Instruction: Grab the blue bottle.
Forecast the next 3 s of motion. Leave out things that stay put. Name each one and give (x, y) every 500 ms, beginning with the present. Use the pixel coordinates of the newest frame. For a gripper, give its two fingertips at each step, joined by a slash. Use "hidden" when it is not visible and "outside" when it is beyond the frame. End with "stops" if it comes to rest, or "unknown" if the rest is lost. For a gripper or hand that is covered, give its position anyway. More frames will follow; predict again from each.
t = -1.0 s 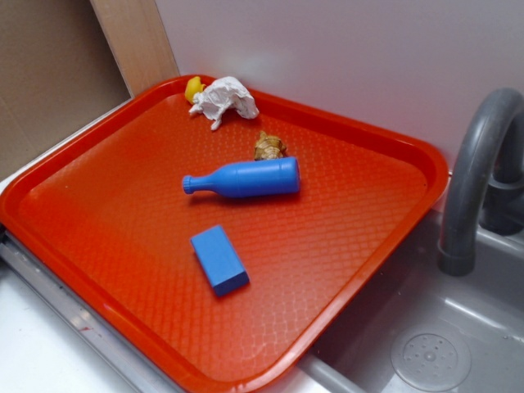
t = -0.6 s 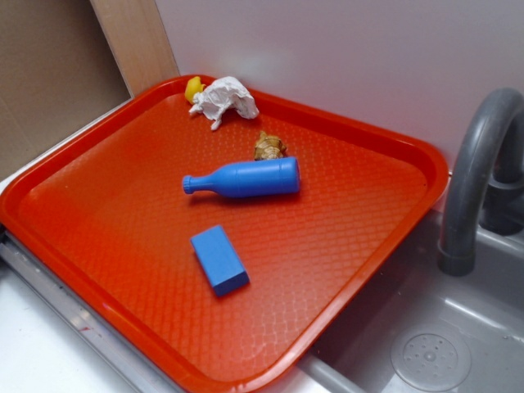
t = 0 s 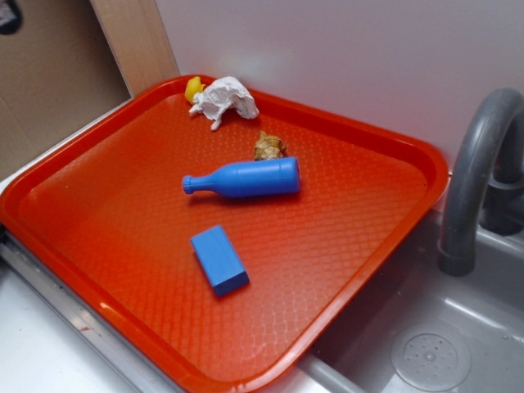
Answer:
blue plastic bottle: (247, 179) (247, 179) (247, 179) (251, 177) (256, 176) (178, 128) (45, 46)
brown seashell: (269, 149) (269, 149) (269, 149) (272, 148) (279, 146) (283, 146) (283, 147)
robot's right gripper: (8, 1)/(21, 27) (157, 65)/(152, 102) (229, 137)/(222, 174) (244, 182)/(238, 218) (263, 191)/(263, 220) (187, 168)/(198, 197) (37, 56)/(61, 68)

